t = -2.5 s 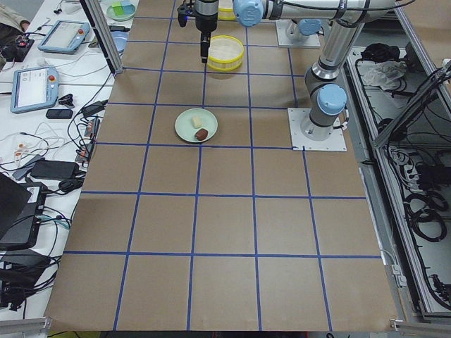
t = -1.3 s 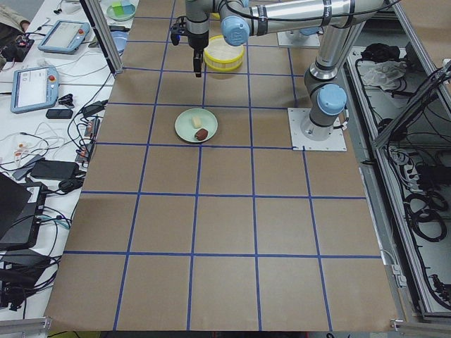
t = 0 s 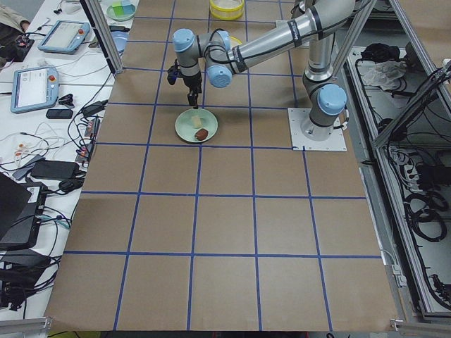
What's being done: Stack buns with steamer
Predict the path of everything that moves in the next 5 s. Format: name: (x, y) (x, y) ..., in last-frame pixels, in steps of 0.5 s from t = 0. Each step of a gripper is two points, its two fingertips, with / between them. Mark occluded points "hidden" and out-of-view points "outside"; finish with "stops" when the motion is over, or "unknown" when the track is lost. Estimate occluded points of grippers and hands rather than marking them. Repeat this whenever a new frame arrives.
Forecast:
pale yellow bun: (197, 122) (197, 122) (197, 122) (197, 103) (198, 78) (212, 59) (224, 50) (228, 52) (231, 53) (232, 54) hidden
yellow steamer basket: (227, 8) (227, 8) (227, 8) (227, 8) (227, 8) (227, 8) (227, 8) (227, 8) (227, 8) (224, 17) (223, 29)
left gripper: (196, 109)/(195, 105) (197, 115)/(195, 111) (198, 122)/(195, 118) (199, 104)/(196, 100) (199, 78)/(197, 75) (212, 59)/(211, 55) (222, 50)/(220, 47) (221, 54)/(220, 51) (221, 58)/(219, 55) (205, 72)/(203, 68) (198, 96)/(195, 92)
right gripper: outside outside outside outside outside outside outside outside outside (221, 9)/(221, 6) (221, 19)/(221, 15)

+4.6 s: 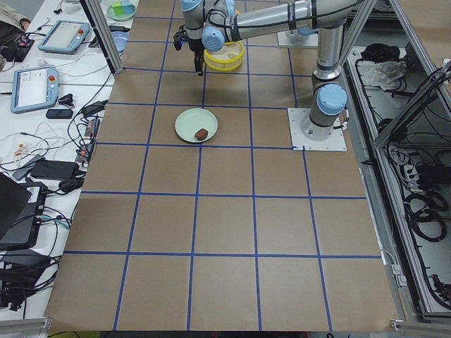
brown bun: (202, 134) (202, 134) (202, 134) (202, 134) (202, 134) (203, 126) (208, 97) (213, 67) (218, 43) (223, 44) (227, 44)
yellow steamer basket: (223, 19) (223, 32) (223, 38) (223, 41) stops
left gripper: (201, 76)/(199, 72) (197, 102)/(194, 98) (198, 120)/(194, 116) (201, 132)/(196, 129) (202, 135)/(197, 131) (205, 128)/(200, 125) (210, 98)/(205, 95) (214, 68)/(211, 65) (219, 43)/(216, 40) (224, 44)/(220, 41) (229, 46)/(225, 42)
right gripper: (221, 9)/(221, 6) (221, 21)/(221, 18) (221, 28)/(221, 24) (221, 30)/(221, 27) (221, 32)/(221, 28) (221, 33)/(221, 28) outside outside outside outside outside

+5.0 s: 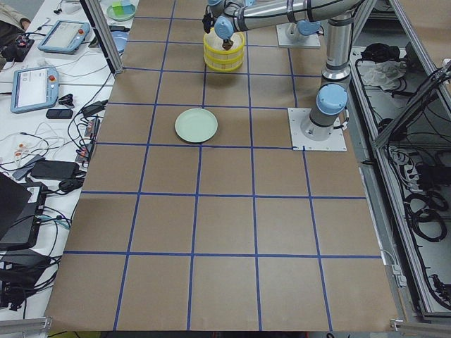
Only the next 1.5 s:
left gripper: (229, 46)/(225, 42) (221, 49)/(218, 45) (213, 52)/(211, 48) (204, 55)/(204, 50)

